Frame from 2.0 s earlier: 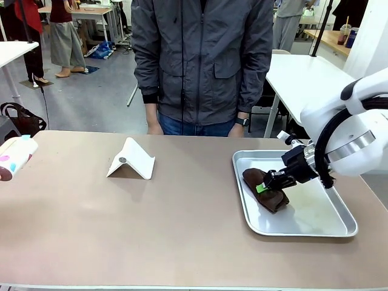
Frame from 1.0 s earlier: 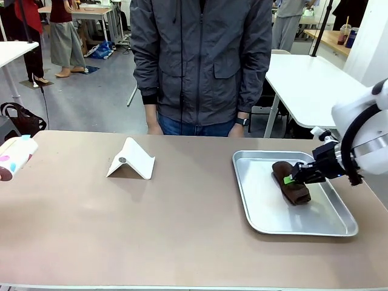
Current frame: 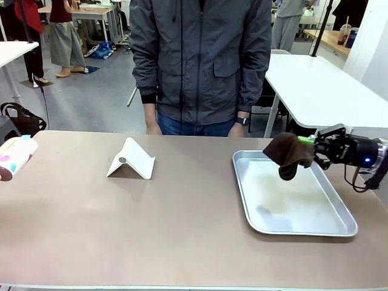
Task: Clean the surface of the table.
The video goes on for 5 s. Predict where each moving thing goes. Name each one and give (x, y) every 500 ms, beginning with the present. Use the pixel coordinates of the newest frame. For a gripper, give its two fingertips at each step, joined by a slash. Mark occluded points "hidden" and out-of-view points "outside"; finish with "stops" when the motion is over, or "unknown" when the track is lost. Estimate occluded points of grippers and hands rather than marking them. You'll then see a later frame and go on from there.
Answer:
brown cloth: (289, 154) (325, 153) (349, 153) (352, 155) (351, 156) (351, 155) (351, 152) (325, 136) (267, 138) (213, 166) (204, 176)
pink lint roller with black handle: (8, 155) (8, 155) (8, 155) (8, 155) (8, 155) (9, 155) (9, 153) (14, 139) (57, 116) (87, 117) (105, 112)
robot's left gripper: outside outside outside outside outside outside outside outside (26, 88)/(23, 96) (72, 92)/(66, 96) (100, 91)/(94, 95)
robot's right gripper: (295, 144)/(296, 141) (323, 136)/(324, 134) (370, 137)/(371, 134) (359, 143)/(361, 141) (359, 143)/(361, 140) (359, 143)/(361, 140) (359, 143)/(361, 140) (329, 122)/(330, 119) (266, 124)/(265, 121) (210, 158)/(208, 156) (205, 169)/(203, 168)

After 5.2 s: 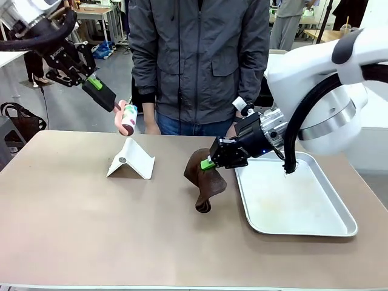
brown cloth: (205, 178) (204, 178) (204, 176) (201, 173) (202, 166) (196, 163) (199, 172) (201, 173) stops
pink lint roller with black handle: (112, 109) (112, 111) (119, 113) (131, 127) (138, 135) (139, 138) (140, 139) (139, 142) (138, 145) (138, 148) (139, 149)
robot's left gripper: (101, 89)/(95, 93) (102, 94)/(96, 97) (111, 97)/(105, 99) (125, 111)/(119, 113) (133, 119)/(127, 121) (134, 123)/(127, 125) (136, 124)/(129, 126) (134, 127)/(128, 129) (134, 130)/(128, 132) (133, 133)/(127, 135) (133, 133)/(127, 135)
robot's right gripper: (204, 169)/(202, 168) (204, 169)/(202, 168) (202, 167)/(200, 166) (199, 163)/(197, 162) (201, 156)/(199, 155) (195, 154)/(193, 153) (199, 164)/(197, 163) (202, 164)/(200, 164) stops

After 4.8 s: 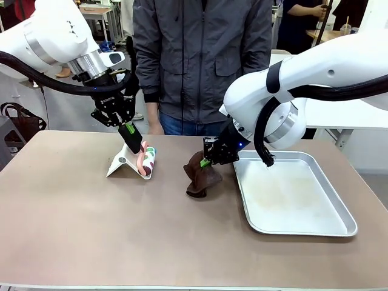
robot's left gripper: (133, 133)/(127, 135) (133, 134)/(127, 136) (135, 136)/(129, 138) (138, 134)/(117, 139) (130, 129)/(104, 136) (105, 122)/(76, 128) (92, 110)/(68, 126) (94, 108)/(83, 132) (36, 104)/(48, 132) (42, 103)/(51, 131) (42, 103)/(51, 131)
robot's right gripper: (204, 167)/(202, 166) (204, 167)/(202, 166) (204, 167)/(202, 166) (212, 169)/(196, 162) (217, 169)/(197, 161) (230, 159)/(207, 149) (248, 167)/(230, 152) (299, 169)/(300, 140) (309, 165)/(317, 133) stops

